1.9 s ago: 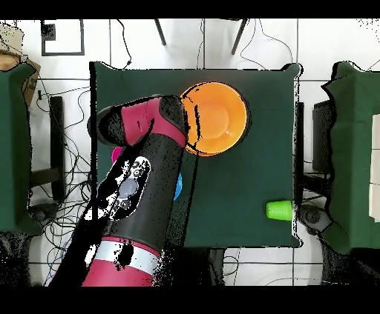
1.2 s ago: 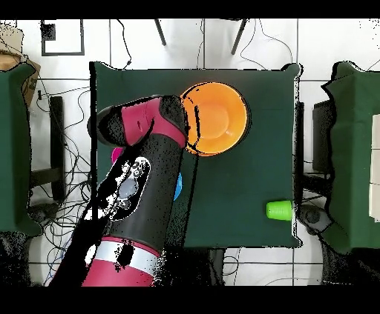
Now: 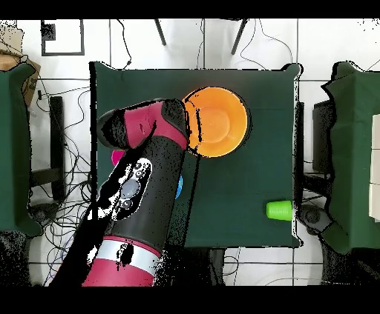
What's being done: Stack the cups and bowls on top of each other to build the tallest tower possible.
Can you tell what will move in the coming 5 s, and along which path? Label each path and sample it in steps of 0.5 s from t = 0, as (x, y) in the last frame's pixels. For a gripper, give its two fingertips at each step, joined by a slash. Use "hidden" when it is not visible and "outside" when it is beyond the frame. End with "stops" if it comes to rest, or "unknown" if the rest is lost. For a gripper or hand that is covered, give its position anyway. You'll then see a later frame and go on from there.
large orange bowl: (212, 122) (212, 124) (212, 125) (212, 128) stops
robot gripper: (191, 132)/(187, 134) (191, 133)/(187, 135) (191, 134)/(187, 136) (192, 137)/(188, 139) (192, 138)/(188, 139) (192, 138)/(188, 139) (192, 138)/(188, 139) (192, 138)/(188, 139) (192, 138)/(188, 139) (194, 138)/(186, 140) (197, 138)/(184, 140)

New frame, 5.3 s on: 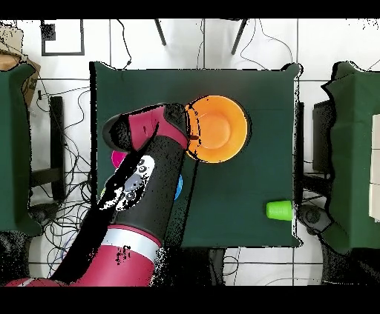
robot gripper: (198, 137)/(183, 140) (196, 138)/(182, 141) (192, 139)/(178, 142) (180, 140)/(168, 143) (171, 142)/(160, 145) (167, 140)/(156, 144) (163, 140)/(151, 143) (159, 140)/(145, 143) (143, 143)/(128, 145) (130, 147)/(114, 149) (120, 150)/(104, 152)

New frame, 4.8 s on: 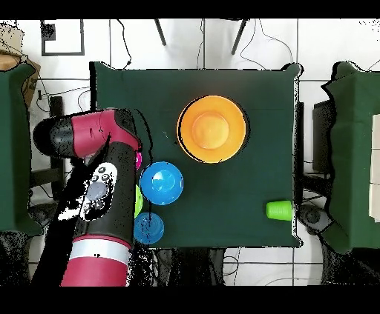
robot gripper: (122, 150)/(106, 152) (118, 151)/(101, 153) (114, 152)/(97, 154) (115, 153)/(98, 155) (120, 154)/(103, 155) (121, 153)/(105, 155) (121, 153)/(105, 155) (123, 153)/(106, 155) (127, 152)/(111, 154) (131, 152)/(114, 153) (133, 151)/(116, 152)

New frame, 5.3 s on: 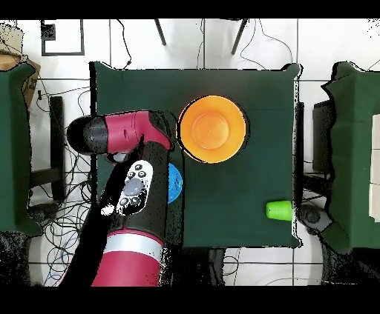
robot gripper: (134, 150)/(118, 152) (137, 150)/(121, 151) (139, 150)/(122, 151) (139, 150)/(123, 151) (143, 151)/(126, 152) (149, 153)/(133, 154) (152, 156)/(136, 156) (150, 159)/(134, 159) (147, 159)/(131, 159) (141, 160)/(125, 160) (137, 157)/(120, 157)

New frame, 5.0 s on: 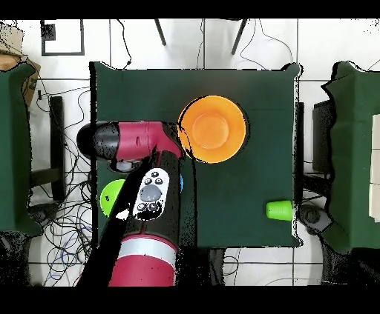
robot gripper: (137, 157)/(120, 157) (139, 158)/(122, 158) (140, 159)/(123, 159) (140, 159)/(123, 159) (140, 161)/(122, 161) (145, 173)/(125, 172) (166, 196)/(145, 192) (208, 215)/(188, 206) (234, 223)/(215, 214) (258, 227)/(238, 217) (271, 229)/(251, 219)

